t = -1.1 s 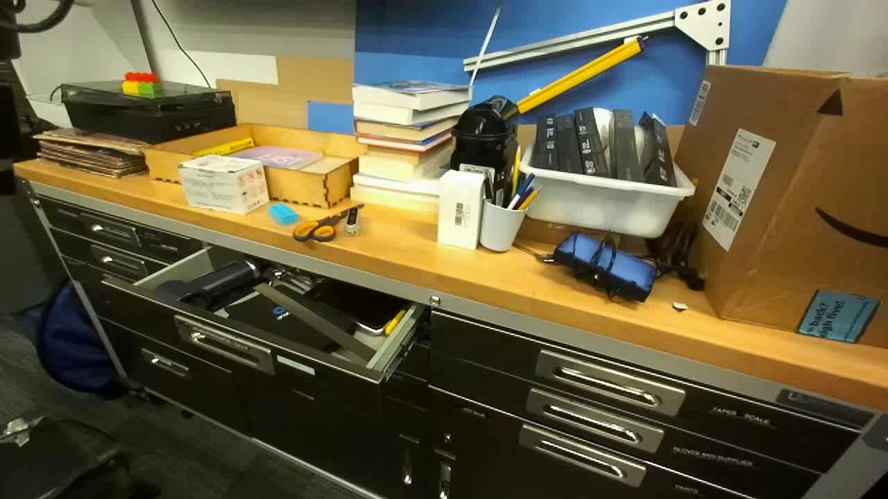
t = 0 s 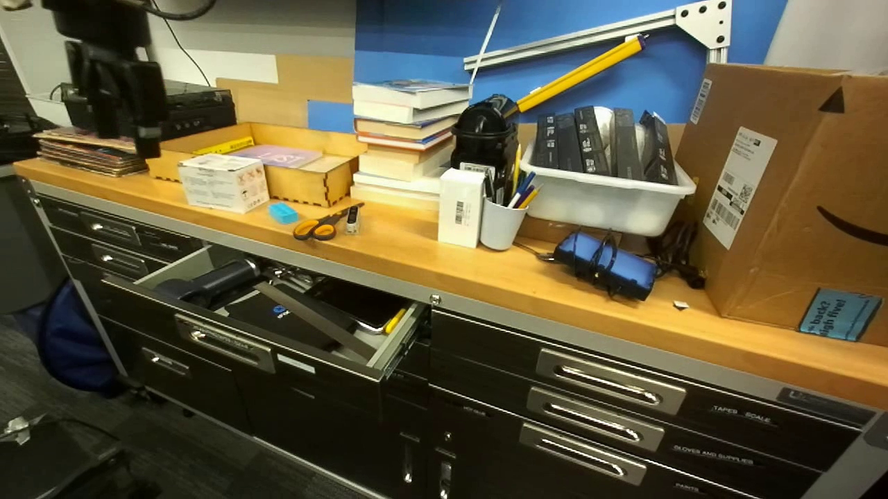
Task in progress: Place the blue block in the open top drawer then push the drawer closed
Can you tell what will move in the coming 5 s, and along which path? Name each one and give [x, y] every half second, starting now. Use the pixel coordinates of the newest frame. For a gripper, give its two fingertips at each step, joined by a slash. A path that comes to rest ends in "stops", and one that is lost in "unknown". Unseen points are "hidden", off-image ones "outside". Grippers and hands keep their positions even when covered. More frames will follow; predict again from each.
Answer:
blue block: [283, 215] [283, 215] [283, 215] [283, 215] [283, 215] [280, 211] [233, 224] [240, 257] [256, 292] [261, 299] [261, 299]
gripper: [149, 159]/[112, 141] [263, 172]/[226, 165] [273, 190]/[240, 183] [285, 197]/[257, 192] [297, 209]/[272, 203] [295, 218]/[277, 211] [253, 230]/[235, 221] [221, 265]/[205, 254] [250, 277]/[238, 264] [207, 287]/[190, 265] [142, 338]/[121, 313]

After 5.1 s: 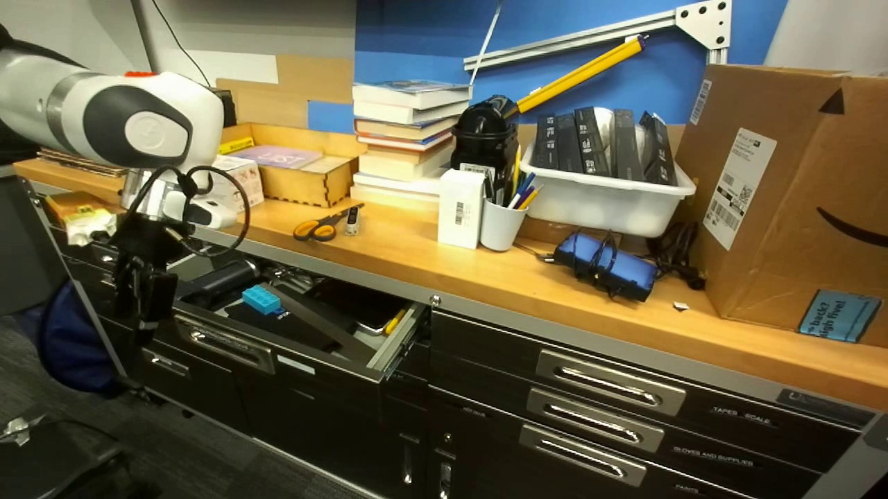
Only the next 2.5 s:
blue block: [261, 299] [265, 297] [285, 283] [304, 273] hidden hidden
black drawer with metal handle: [266, 323] [269, 321] [284, 312] [298, 303] [304, 300] [308, 298]
gripper: [142, 343]/[123, 319] [171, 351]/[158, 334] [232, 310]/[216, 304] [269, 292]/[250, 291] [279, 274]/[261, 275] [204, 225]/[185, 213]

